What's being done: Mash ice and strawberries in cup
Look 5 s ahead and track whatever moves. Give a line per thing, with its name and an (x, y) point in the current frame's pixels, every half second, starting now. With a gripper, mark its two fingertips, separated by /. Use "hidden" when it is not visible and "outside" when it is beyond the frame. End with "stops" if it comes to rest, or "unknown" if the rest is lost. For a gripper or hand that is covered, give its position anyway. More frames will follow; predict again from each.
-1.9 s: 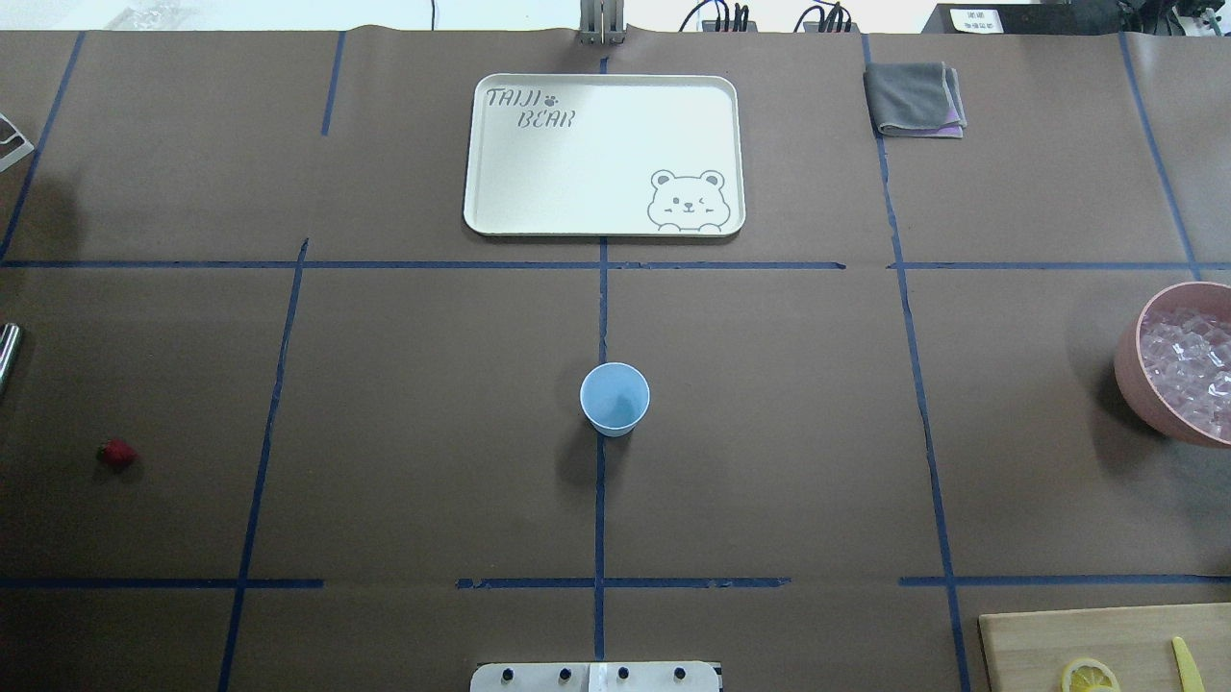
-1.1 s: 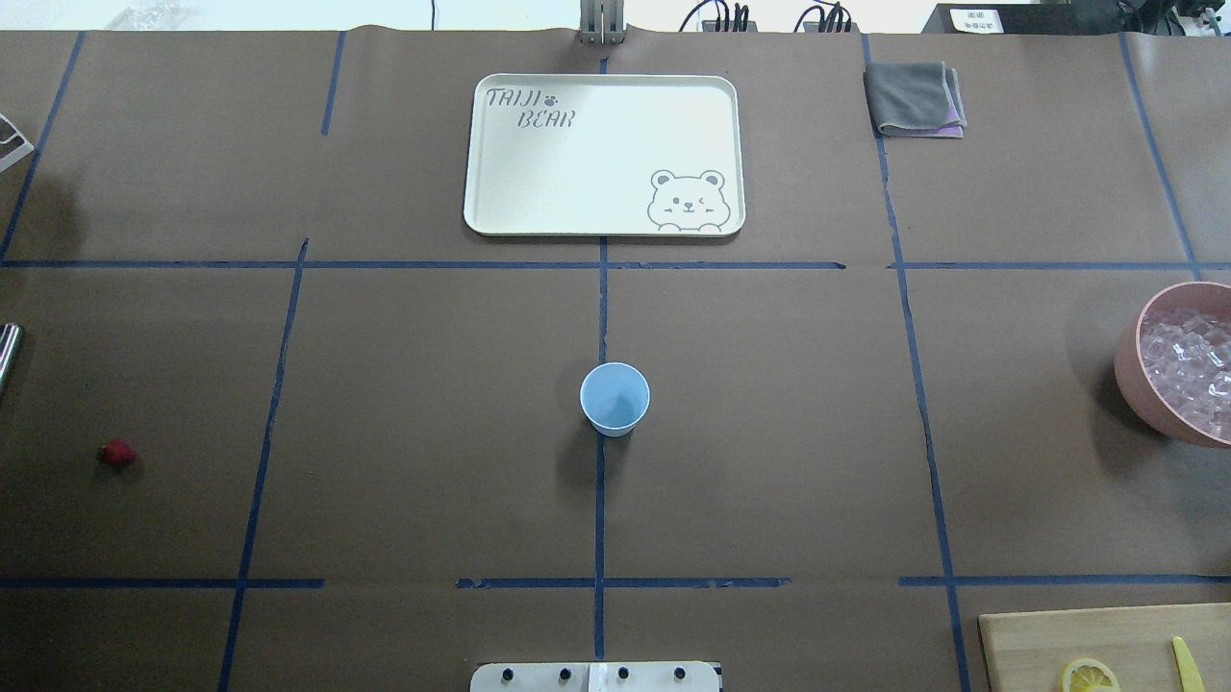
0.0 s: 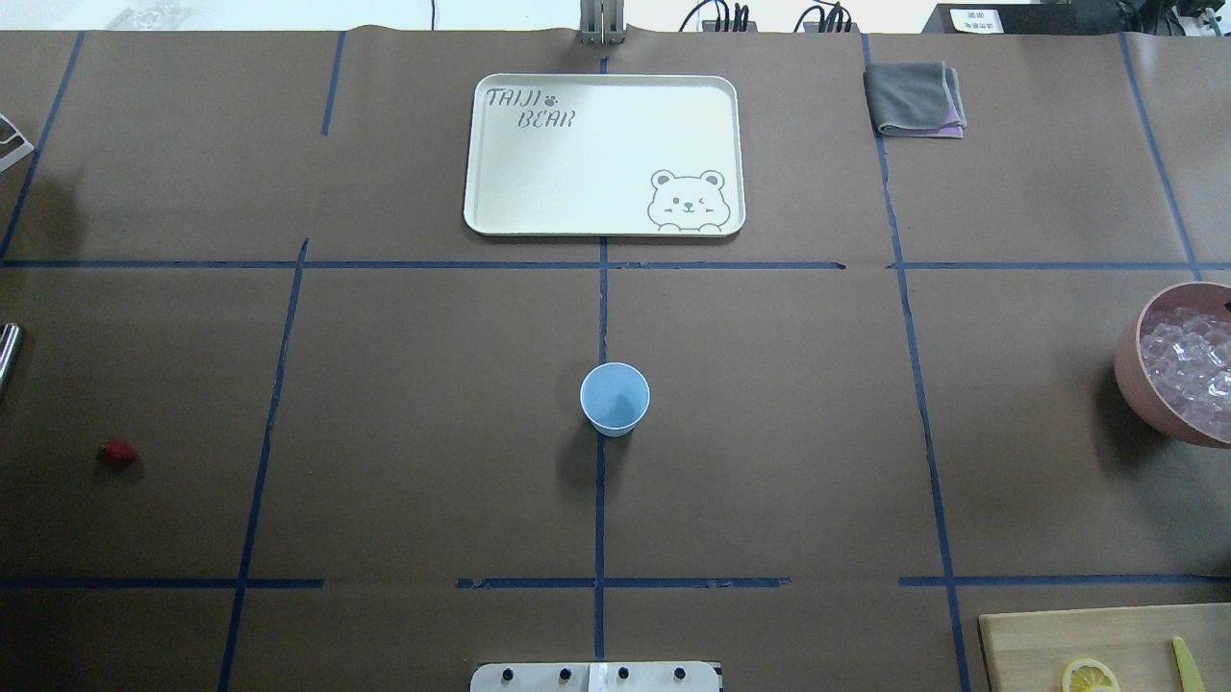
clear ice cube: (1185, 358) (1185, 358) (1185, 358) (1185, 358) (1185, 358) (1185, 358) (1185, 358) (1185, 358) (1198, 335) (1214, 307) (1198, 279)
robot's right gripper: outside (1221, 333)/outside (1203, 348)/outside (1198, 360)/outside (1194, 363)/(1229, 316) (1189, 363)/(1223, 316) (1185, 366)/(1216, 322) (1187, 358)/(1203, 334) (1191, 348)/(1202, 331) (1229, 309)/outside (1197, 267)/(1219, 260)

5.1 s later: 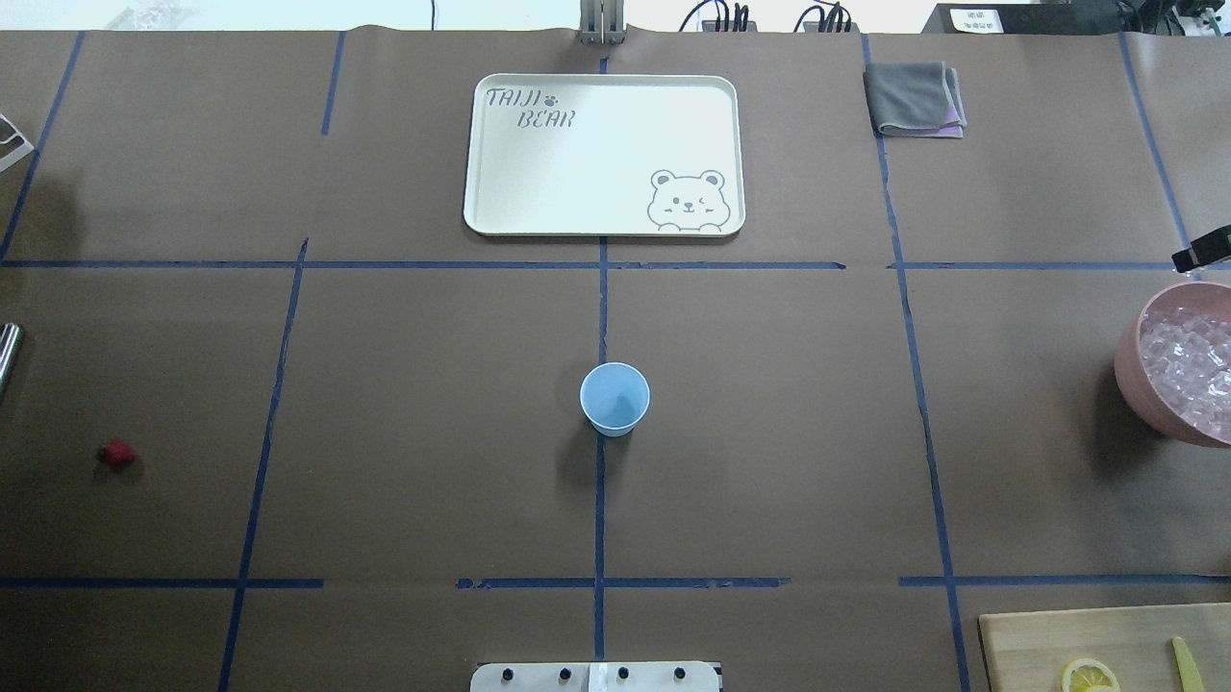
clear ice cube: (1187, 271) (1052, 254) (897, 270) (777, 319) (733, 342) hidden hidden (621, 408) stops
robot's right gripper: (1170, 260)/(1193, 255) (1023, 245)/(1046, 241) (882, 259)/(907, 257) (763, 310)/(789, 308) (652, 348)/(679, 348) (595, 367)/(622, 368) (603, 378)/(629, 378) (585, 379)/(647, 381) (581, 373)/(662, 375) (690, 341)/(773, 335) (886, 332)/(963, 310)

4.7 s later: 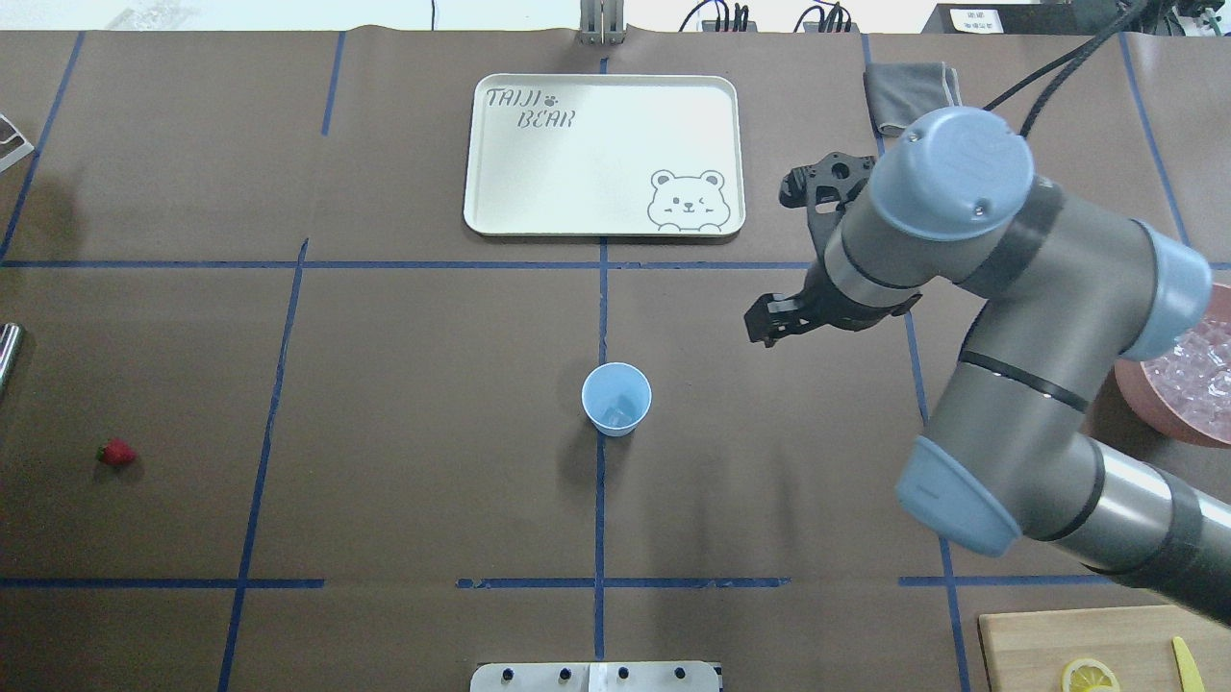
clear ice cube: (1208, 388) (1208, 388) (1208, 388) (1208, 388) (1208, 388) (1208, 388) (1208, 388) (1210, 389) (1212, 390) (1200, 371) (1122, 318)
robot's right gripper: (774, 336)/(854, 322) (970, 340)/(1044, 315) (1118, 362)/(1192, 342) (1201, 383)/outside (1211, 384)/outside (1212, 383)/outside (1206, 383)/outside (1206, 386)/outside (1216, 385)/outside (1200, 368)/(1223, 364) (1142, 317)/(1164, 313)

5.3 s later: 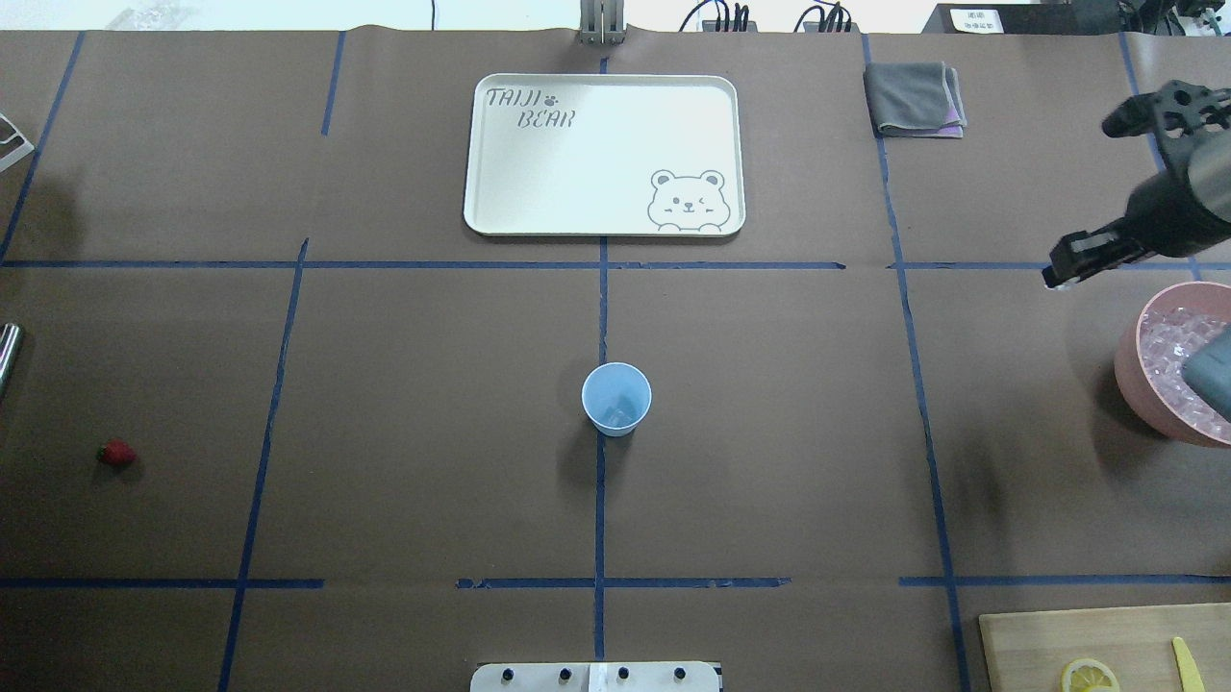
clear ice cube: (1058, 284) (890, 290) (789, 322) (697, 358) (615, 391) (609, 401) stops
robot's right gripper: (1057, 282)/(1080, 277) (880, 278)/(906, 275) (713, 324)/(739, 324) (622, 366)/(648, 368) (603, 381)/(632, 384) (580, 380)/(654, 386) (589, 360)/(670, 366) (730, 328)/(812, 325) (961, 301)/(1042, 285) (1175, 314)/outside outside

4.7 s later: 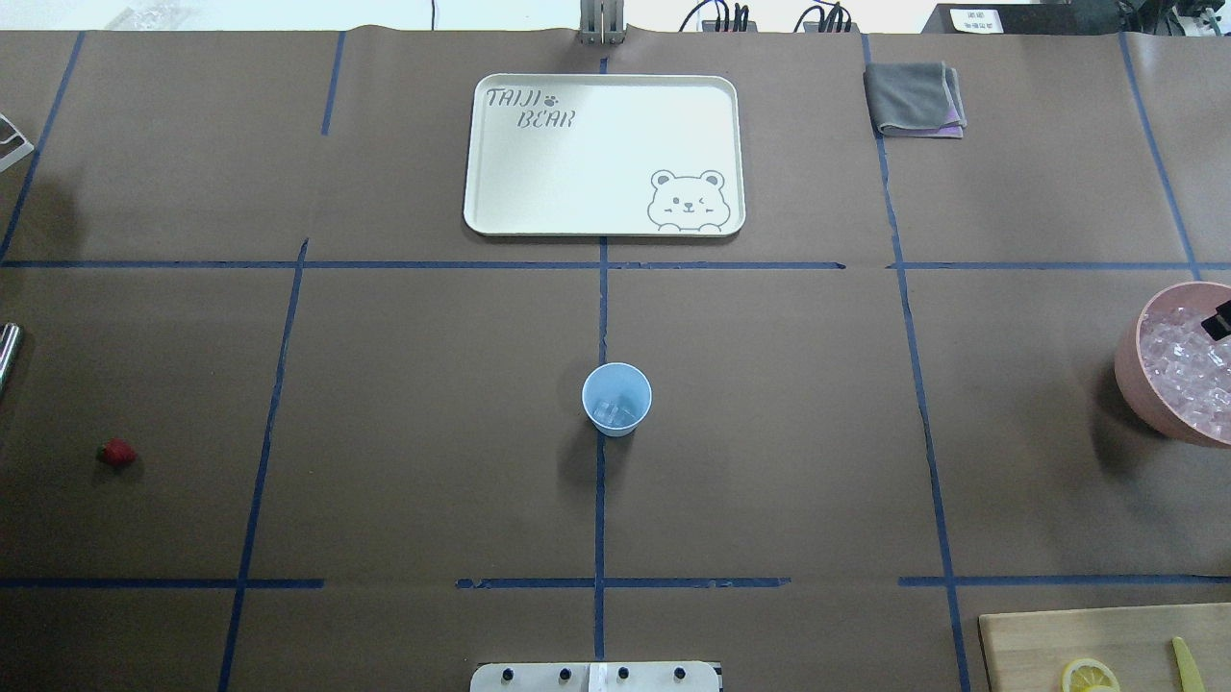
clear ice cube: (1200, 369) (1200, 369) (1200, 369) (1200, 369) (1200, 369) (1207, 365) (1218, 358) (1195, 306) (1040, 283) (883, 268) (717, 317)
robot's right gripper: (1217, 332)/outside outside (1223, 357)/outside (1195, 357)/outside (1200, 364)/outside (1208, 369)/outside (1222, 357)/outside (1203, 301)/(1224, 297) (1078, 241)/(1101, 239) (872, 270)/(897, 271) (695, 317)/(719, 321)

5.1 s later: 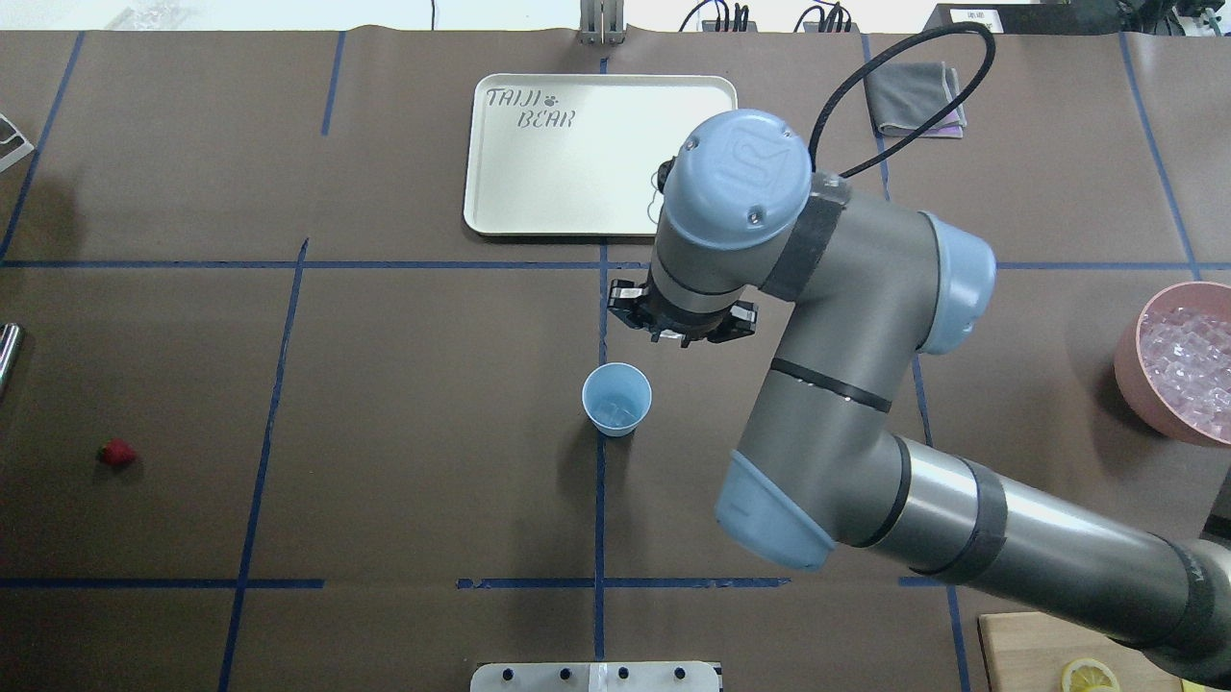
clear ice cube: (669, 336) (629, 377) (614, 398) stops
robot's right gripper: (659, 335)/(683, 339) (604, 372)/(627, 377) (595, 384)/(638, 391) (581, 363)/(662, 377) (668, 259)/(750, 269) (900, 189)/(981, 183) (1157, 218)/(1229, 197) outside outside outside outside

